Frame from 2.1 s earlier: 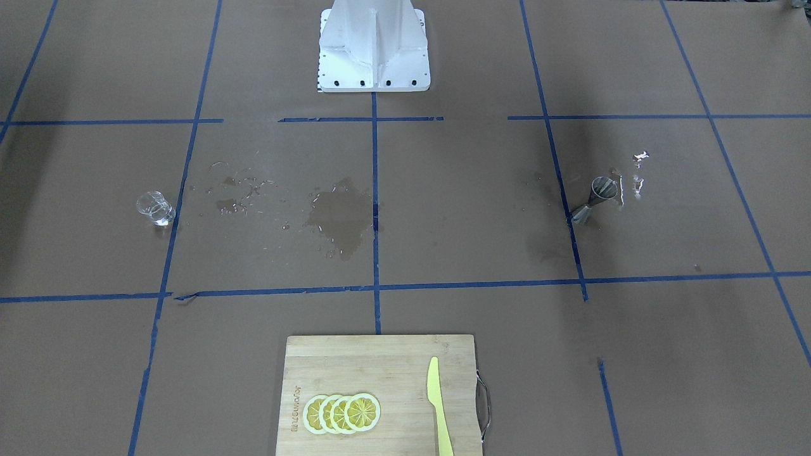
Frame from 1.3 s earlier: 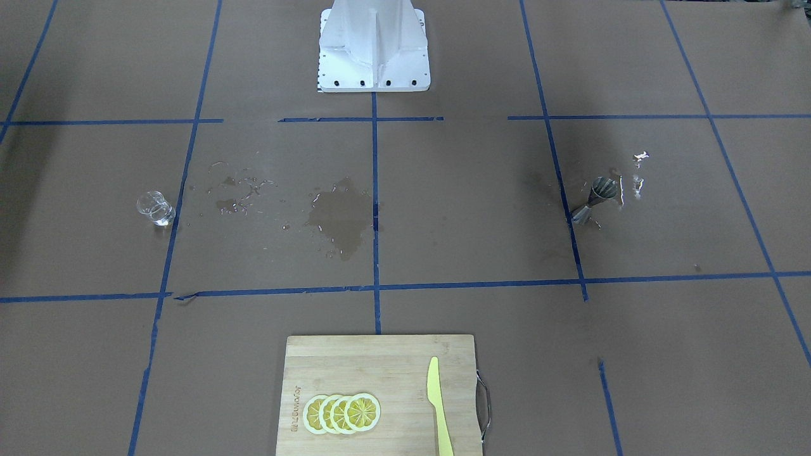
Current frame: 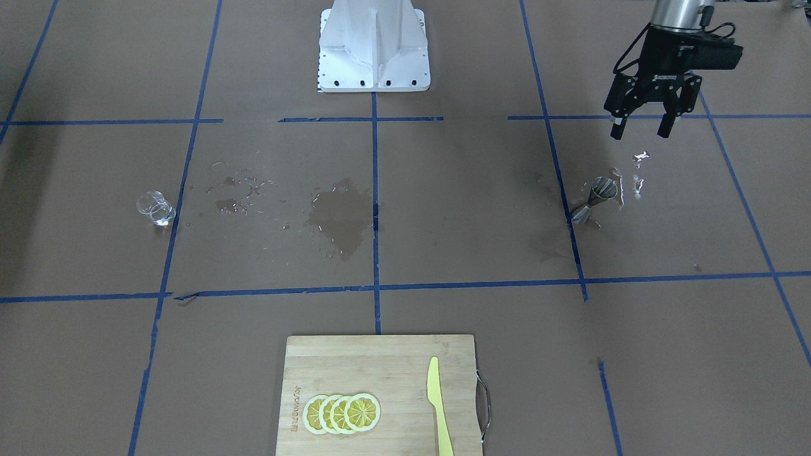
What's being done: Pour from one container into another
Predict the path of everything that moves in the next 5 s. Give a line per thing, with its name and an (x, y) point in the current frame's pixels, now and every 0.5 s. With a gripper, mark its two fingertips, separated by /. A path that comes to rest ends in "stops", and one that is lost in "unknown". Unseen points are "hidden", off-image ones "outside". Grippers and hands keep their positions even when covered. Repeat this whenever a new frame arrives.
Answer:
steel jigger: (594, 199) (594, 199) (594, 199) (594, 199) (594, 199) (594, 199) (594, 199) (594, 199) (596, 197) (597, 195) (562, 195)
robot's left gripper: (659, 137)/(615, 139) (621, 142)/(583, 149) (605, 173)/(567, 181) (606, 189)/(568, 198) (604, 197)/(569, 206) (609, 203)/(578, 211) (608, 206)/(583, 213) (603, 209)/(587, 214) (596, 210)/(587, 213) (598, 208)/(588, 210) (563, 211)/(551, 210)

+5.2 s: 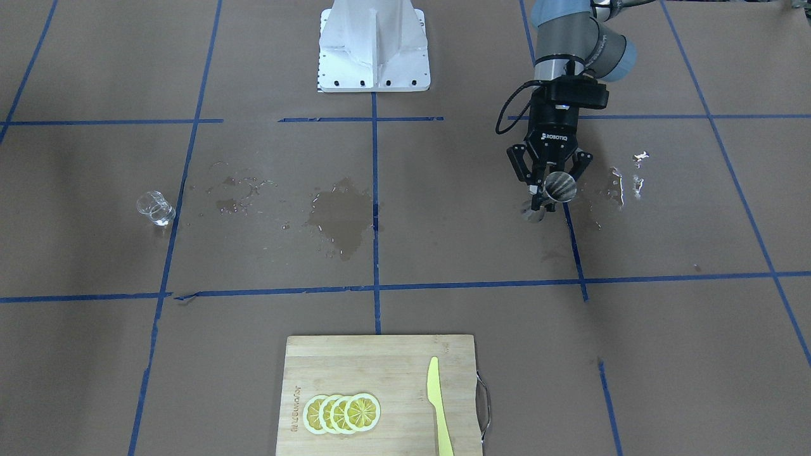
steel jigger: (550, 195) (520, 196) (489, 198) (464, 199) (459, 201) stops
robot's left gripper: (548, 212)/(536, 211) (498, 207)/(486, 203) (470, 213)/(458, 209) (459, 214)/(447, 210) (457, 216)/(446, 211) stops
robot's right gripper: outside (58, 174)/(0, 178) (120, 168)/(65, 170) (138, 168)/(85, 173) (162, 188)/(111, 193) (170, 197)/(120, 201) (177, 203)/(128, 207) (181, 209)/(133, 213) (183, 210)/(137, 214) stops

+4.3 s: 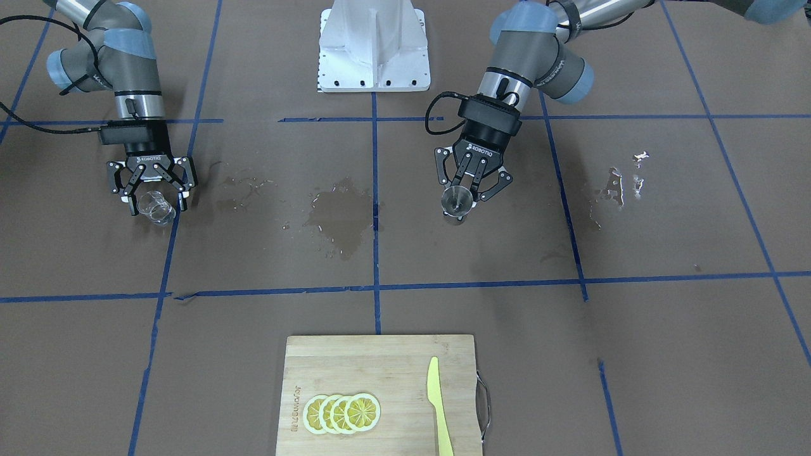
steel jigger: (456, 204) (456, 204) (455, 205) (447, 206) (427, 204) (404, 196) (380, 189) (365, 187) (352, 187) (340, 186) (337, 185)
small clear glass cup: (156, 208) (158, 206) (160, 205) (164, 200) (182, 194) (218, 190) (255, 187) (269, 184) (279, 182) (288, 180) (290, 178)
robot's left gripper: (458, 221)/(447, 216) (458, 221)/(447, 216) (459, 221)/(448, 217) (455, 222)/(444, 217) (428, 220)/(417, 215) (393, 203)/(383, 197) (381, 202)/(373, 195) (365, 199)/(358, 192) (354, 199)/(346, 192) (344, 200)/(337, 193) (341, 201)/(333, 193)
robot's right gripper: (183, 212)/(138, 216) (181, 214)/(140, 217) (174, 218)/(148, 220) (184, 208)/(159, 213) (196, 203)/(168, 211) (248, 204)/(221, 215) (281, 194)/(254, 206) (279, 195)/(254, 207) (288, 192)/(265, 205) (299, 187)/(277, 199) (302, 185)/(281, 197)

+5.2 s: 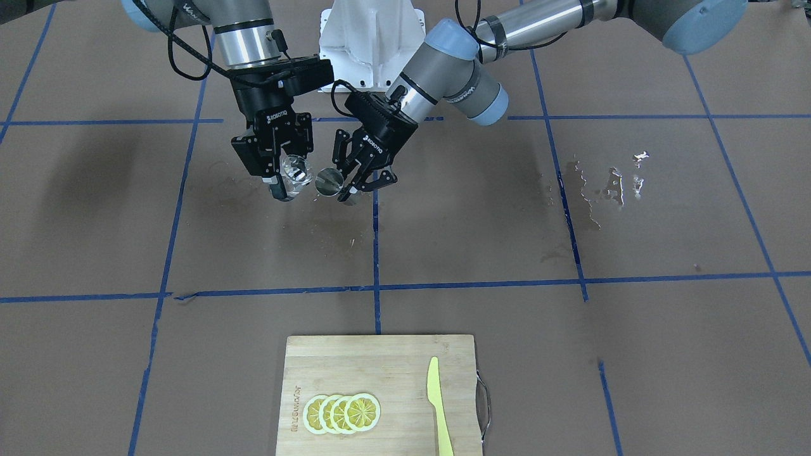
robot's right gripper: (302, 184)/(283, 196) (307, 183)/(289, 194) (307, 184)/(290, 195) (310, 184)/(294, 194) (310, 183)/(297, 192) (308, 184)/(297, 191) (309, 183)/(299, 190) (307, 183)/(299, 188) (304, 184)/(297, 189) (304, 183)/(298, 186) (304, 180)/(300, 182)

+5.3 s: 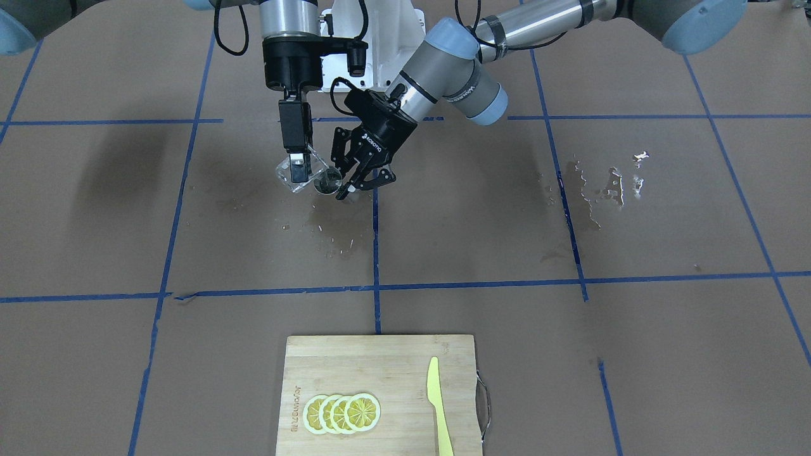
steel jigger: (335, 185) (335, 184) (336, 183) (341, 181) (356, 179) (405, 187) (475, 191) (555, 193) (634, 196) (653, 194) (630, 189)
small clear glass cup: (300, 168) (301, 163) (301, 158) (297, 158) (286, 162) (248, 174) (213, 181) (180, 186) (147, 191) (127, 194) (116, 197)
robot's left gripper: (338, 199)/(330, 191) (338, 199)/(331, 191) (339, 198)/(332, 190) (340, 197)/(332, 189) (354, 196)/(347, 188) (395, 203)/(386, 195) (469, 221)/(457, 216) (569, 225)/(557, 223) (647, 212)/(636, 212) (658, 206)/(648, 207) (629, 199)/(619, 199)
robot's right gripper: (305, 179)/(301, 180) (310, 174)/(306, 175) (310, 167)/(302, 168) (311, 168)/(297, 171) (301, 172)/(278, 179) (273, 182)/(242, 191) (222, 197)/(189, 205) (186, 206)/(155, 209) (157, 206)/(127, 205) (140, 211)/(111, 209) (126, 213)/(97, 212)

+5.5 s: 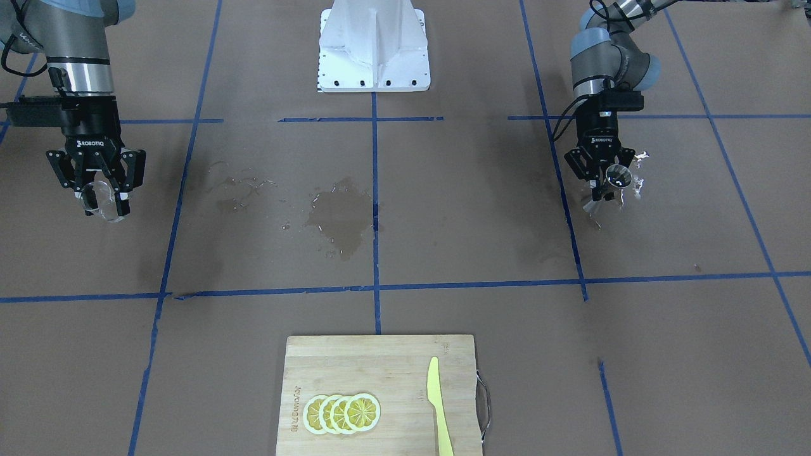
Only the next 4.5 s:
steel jigger: (610, 185) (599, 188) (592, 190) stops
small clear glass cup: (106, 200) (109, 201) (112, 202) (117, 203) (124, 203) (130, 203) (142, 200) (154, 198) (164, 197) (170, 198)
robot's left gripper: (605, 201)/(595, 202) (596, 201)/(586, 202) (602, 200)/(576, 200) (599, 192)/(557, 190) (606, 182)/(564, 177) (604, 163)/(563, 153) (619, 148)/(578, 134) (633, 133)/(590, 116) (636, 129)/(592, 110) (635, 129)/(592, 109)
robot's right gripper: (122, 215)/(94, 215) (124, 216)/(96, 216) (127, 216)/(98, 216) (131, 218)/(103, 217) (138, 215)/(109, 215) (143, 217)/(115, 217) (161, 217)/(135, 217) (179, 208)/(153, 209) (177, 208)/(152, 209) (189, 201)/(142, 202)

